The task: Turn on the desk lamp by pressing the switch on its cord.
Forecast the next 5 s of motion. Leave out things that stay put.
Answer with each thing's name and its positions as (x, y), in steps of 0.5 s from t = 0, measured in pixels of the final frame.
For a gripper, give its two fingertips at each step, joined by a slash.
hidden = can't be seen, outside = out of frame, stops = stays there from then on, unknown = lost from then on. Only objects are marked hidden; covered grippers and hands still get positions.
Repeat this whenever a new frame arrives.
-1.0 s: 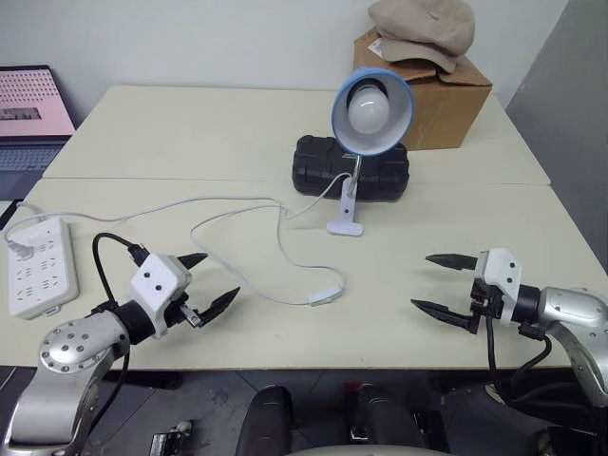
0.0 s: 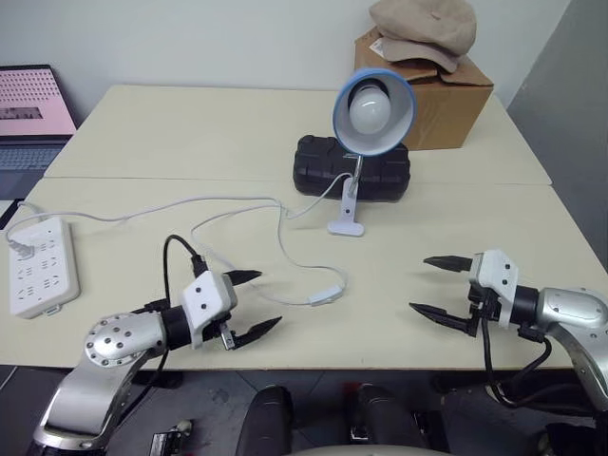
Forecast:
white inline cord switch: (326, 295) (326, 295) (325, 295) (325, 294) (315, 277) (311, 285) (311, 289) (308, 284) (305, 278) stops
left gripper: (262, 273)/(282, 316) (288, 277)/(302, 312) (306, 285)/(315, 307) (324, 292)/(329, 302) (314, 275)/(320, 286) (310, 282)/(314, 294) (301, 280)/(306, 305) (300, 278)/(304, 298) (298, 276)/(303, 291) (298, 274)/(304, 286) (300, 274)/(306, 286)
right gripper: (423, 260)/(409, 304) (420, 264)/(406, 310) (417, 263)/(402, 310) (414, 262)/(398, 311) (357, 249)/(350, 297) (350, 258)/(345, 306) (356, 258)/(350, 305) (343, 254)/(338, 300) (330, 249)/(326, 295) (315, 255)/(314, 301) (310, 263)/(310, 298)

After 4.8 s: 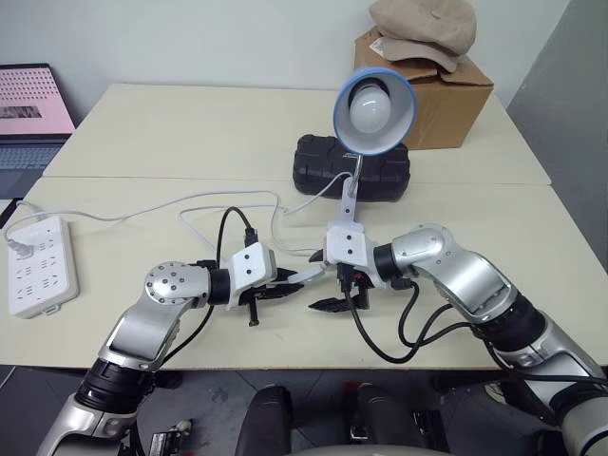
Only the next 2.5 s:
white inline cord switch: (306, 275) (308, 277) (308, 276) (310, 274) (313, 271) (316, 268)
left gripper: (299, 273)/(305, 285) (302, 276)/(307, 288) (303, 274)/(308, 286) (294, 275)/(301, 293) (279, 278)/(290, 306) (264, 280)/(278, 318)
right gripper: (308, 260)/(308, 307) (313, 268)/(313, 284) (310, 264)/(311, 291) (326, 257)/(324, 291) (355, 248)/(347, 287) (384, 238)/(370, 282)

